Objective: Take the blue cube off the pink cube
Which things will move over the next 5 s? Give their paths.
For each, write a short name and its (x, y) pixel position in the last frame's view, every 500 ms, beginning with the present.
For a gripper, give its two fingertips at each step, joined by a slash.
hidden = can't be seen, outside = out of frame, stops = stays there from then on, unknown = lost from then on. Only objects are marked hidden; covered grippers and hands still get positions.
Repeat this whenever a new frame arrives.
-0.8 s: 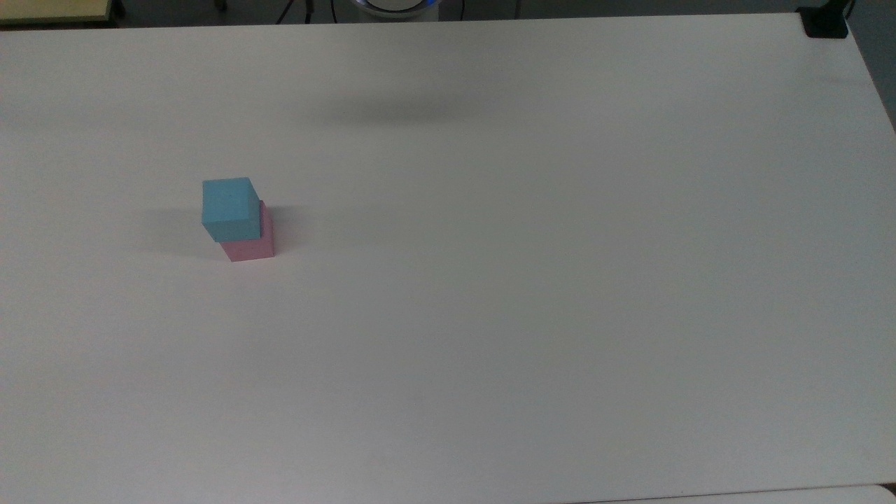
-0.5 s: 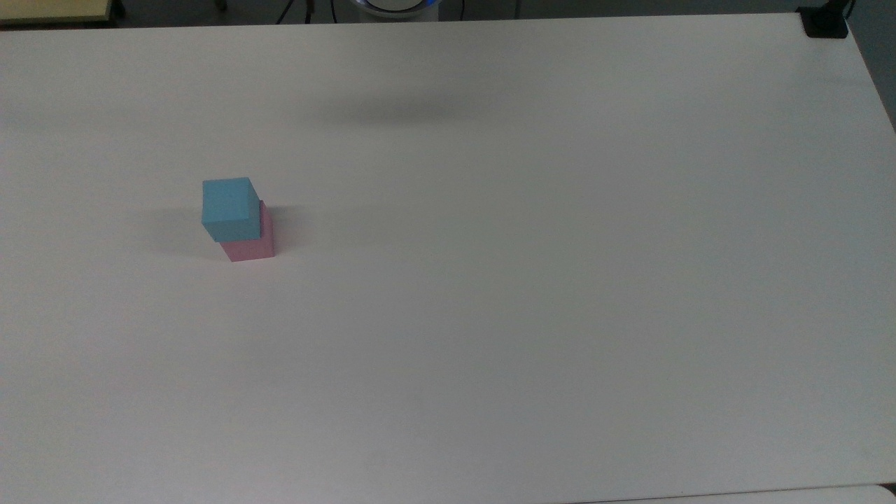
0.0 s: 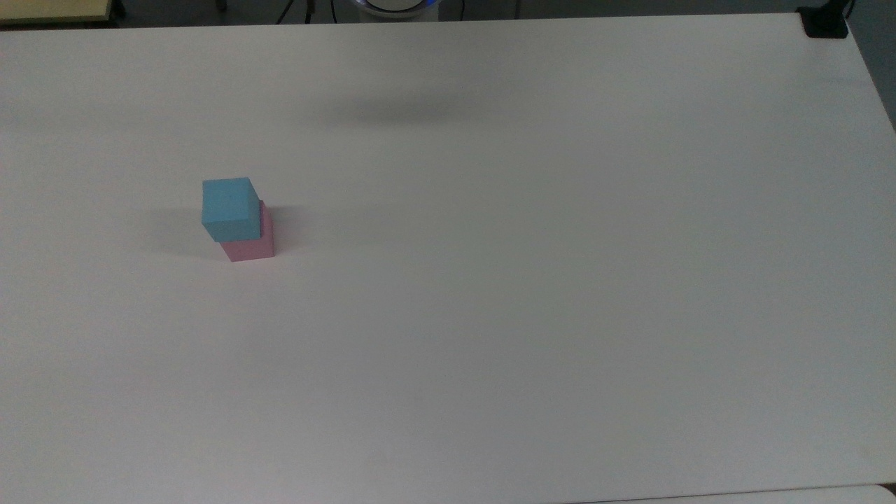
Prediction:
blue cube: (231, 210) (231, 210) (231, 210) (231, 210) (231, 210) (231, 210) (231, 210) (231, 210) (230, 209) (268, 195) (347, 192)
gripper: (225, 5)/(308, 11) (225, 5)/(309, 11) (201, 0)/(284, 6) (143, 8)/outside (162, 105)/(235, 98) (197, 173)/(265, 173) (216, 193)/(282, 193) (196, 188)/(263, 191) (205, 202)/(258, 205) (224, 186)/(264, 188) (334, 185)/(372, 189)

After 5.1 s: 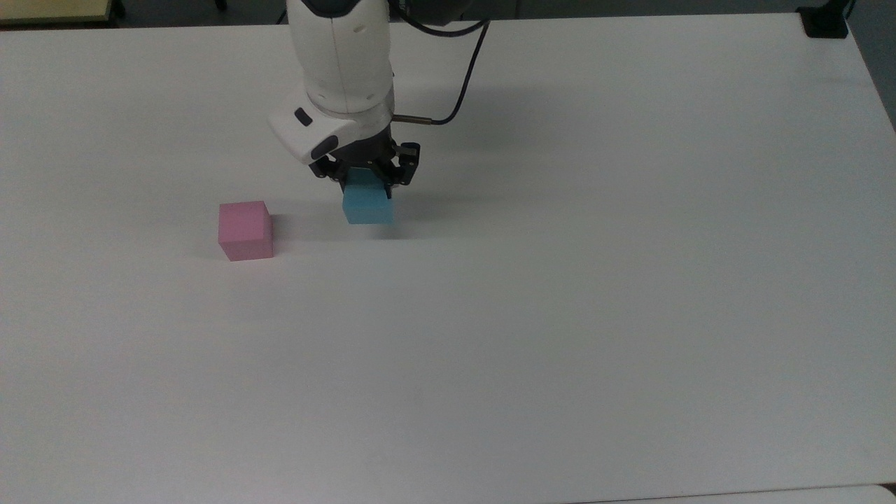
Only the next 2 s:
blue cube: (367, 195) (392, 234) (398, 239) stops
gripper: (347, 189)/(385, 192) (375, 227)/(412, 232) (368, 231)/(426, 238) (341, 148)/(409, 160) outside

